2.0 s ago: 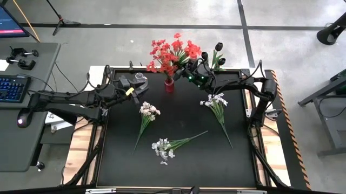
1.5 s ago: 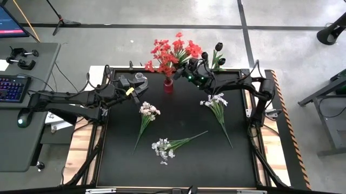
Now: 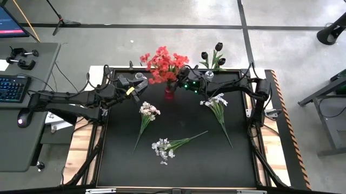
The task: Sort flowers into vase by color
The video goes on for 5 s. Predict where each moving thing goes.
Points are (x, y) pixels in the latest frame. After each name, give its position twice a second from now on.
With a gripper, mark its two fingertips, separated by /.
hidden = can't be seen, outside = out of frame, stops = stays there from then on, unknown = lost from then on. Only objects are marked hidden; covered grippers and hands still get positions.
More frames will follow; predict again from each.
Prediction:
red flower bunch: (169, 68) (167, 68) (168, 69) (172, 71) (173, 71) (174, 71) stops
cream white flower bunch: (145, 122) (145, 122) (145, 122) (145, 122) (145, 122) (145, 122) (145, 122) (145, 122) (145, 122) (143, 109) (138, 77)
left gripper: (144, 80)/(148, 86) (143, 80)/(148, 85) (142, 79)/(147, 84) (140, 76)/(145, 82) (139, 75)/(144, 81) (140, 77)/(144, 83) (139, 92)/(143, 97) (137, 121)/(143, 124) (141, 124)/(148, 126) (141, 114)/(144, 115) (137, 86)/(140, 88)
right gripper: (169, 82)/(171, 85) (169, 83)/(171, 85) (170, 82)/(172, 85) (174, 77)/(176, 86) (178, 69)/(178, 80) (188, 53)/(185, 63) (204, 39)/(197, 46) (215, 40)/(208, 47) (215, 43)/(208, 50) stops

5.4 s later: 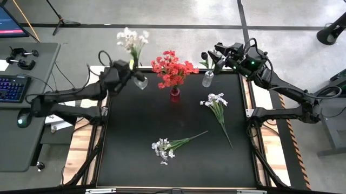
cream white flower bunch: (134, 51) (131, 49) (134, 53) (137, 62) stops
left gripper: (135, 65)/(137, 66) (134, 61)/(136, 63) (135, 66)/(137, 68) (136, 72)/(138, 74) (134, 79)/(140, 86) (139, 108)/(145, 115) (140, 135)/(141, 142) (140, 140)/(141, 148) (141, 136)/(142, 144) (142, 132)/(143, 140) (143, 129)/(144, 137)
right gripper: (215, 45)/(208, 51) (212, 48)/(205, 53) (212, 48)/(205, 53) (212, 48)/(205, 53) (212, 54)/(206, 60) (207, 85)/(206, 94) (190, 128)/(194, 139) (179, 138)/(182, 148) (177, 140)/(179, 146) (177, 140)/(178, 143) (175, 138)/(176, 141)

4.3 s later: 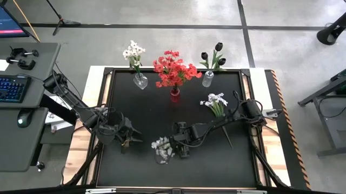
white flower bunch: (174, 145) (172, 142) (171, 138) (164, 123) (152, 101) (147, 107) (144, 110) (145, 108) (136, 95) (126, 74) (123, 59)
left gripper: (142, 133)/(143, 141) (143, 130)/(144, 138) (143, 127)/(144, 135) (139, 118)/(140, 127) (130, 106)/(132, 115) (141, 110)/(142, 120) (147, 111)/(148, 122) (149, 115)/(150, 119) (139, 101)/(141, 103) (131, 80)/(133, 82) (128, 65)/(130, 67)
right gripper: (177, 141)/(178, 144) (176, 139)/(177, 142) (174, 136)/(175, 139) (168, 125)/(168, 127) (158, 107)/(158, 110) (153, 114)/(153, 116) (150, 118)/(151, 120) (149, 116)/(150, 120) (153, 112)/(155, 121) (161, 106)/(160, 116) (166, 105)/(164, 116)

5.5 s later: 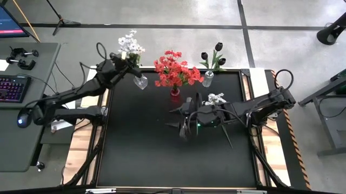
white flower bunch: (132, 53) (132, 60) (133, 67) (133, 73) stops
left gripper: (133, 61)/(135, 63) (132, 65)/(135, 69) (131, 69)/(135, 74) (129, 75)/(134, 82) (127, 89)/(131, 98) (138, 99)/(137, 102) (147, 115)/(145, 119) (150, 121)/(147, 126) stops
right gripper: (169, 112)/(165, 124) (173, 108)/(169, 120) (178, 104)/(174, 116) (183, 102)/(181, 113) (194, 109)/(197, 118) (203, 118)/(204, 128) (210, 116)/(217, 118) (213, 114)/(223, 113) (214, 115)/(223, 114) (215, 117)/(220, 116) (214, 117)/(217, 116)

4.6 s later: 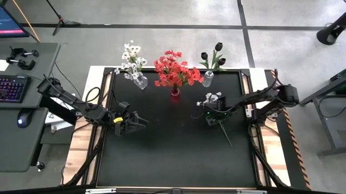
white flower bunch: (216, 114) (213, 115) (205, 123) (186, 109) (169, 111) (165, 112) (149, 98) (126, 80) (109, 68) (103, 62) (102, 57)
left gripper: (150, 122)/(146, 127) (150, 119)/(147, 125) (153, 127)/(155, 134) (165, 121)/(165, 131) (170, 118)/(170, 129) (169, 121)/(169, 126) (152, 109)/(153, 112) (133, 92)/(134, 95) (121, 80)/(123, 81) (117, 70)/(119, 71) (116, 64)/(119, 65)
right gripper: (216, 117)/(219, 116) (213, 117)/(216, 116) (206, 127)/(208, 129) (186, 119)/(187, 121) (171, 119)/(171, 122) (168, 118)/(168, 124) (171, 110)/(171, 119) (176, 102)/(174, 114) (177, 101)/(175, 112) (177, 100)/(174, 110) (177, 99)/(174, 108)

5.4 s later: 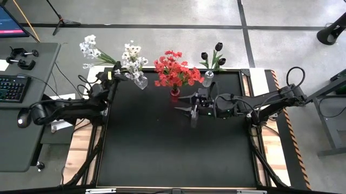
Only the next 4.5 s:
cream white flower bunch: (134, 61) (135, 61) (135, 61) (133, 62) (127, 64) (124, 65) stops
white flower bunch: (103, 57) (118, 57) (130, 58) (130, 61) (125, 63) (121, 63) (120, 62) (125, 64) stops
clear faceted glass vase: (141, 81) (141, 81) (140, 81) (140, 83) (137, 85) (134, 86) stops
left gripper: (117, 62)/(120, 64) (124, 64)/(127, 66) (131, 67)/(134, 69) (133, 71)/(135, 73) (128, 72)/(131, 74) (121, 68)/(126, 73) (119, 63)/(126, 71) (125, 64)/(132, 71) (127, 68)/(133, 74) (124, 64)/(132, 71)

